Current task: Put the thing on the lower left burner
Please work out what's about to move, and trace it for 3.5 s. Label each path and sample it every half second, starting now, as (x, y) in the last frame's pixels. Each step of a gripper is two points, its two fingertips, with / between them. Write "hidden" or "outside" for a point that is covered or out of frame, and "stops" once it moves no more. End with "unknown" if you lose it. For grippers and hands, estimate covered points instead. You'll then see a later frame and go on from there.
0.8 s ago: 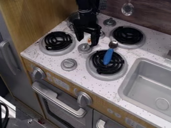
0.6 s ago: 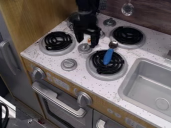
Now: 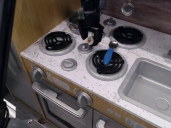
toy sushi roll: (92, 40) (93, 40) (94, 42) (93, 35) (74, 29) (59, 31) (57, 35) (58, 38)
black robot gripper: (84, 39)/(97, 44) (87, 39)/(98, 44) (88, 44)/(98, 47) (88, 38)/(96, 41) (69, 32)/(77, 35) (53, 34)/(62, 36) (51, 33)/(63, 35) (51, 30)/(65, 33)

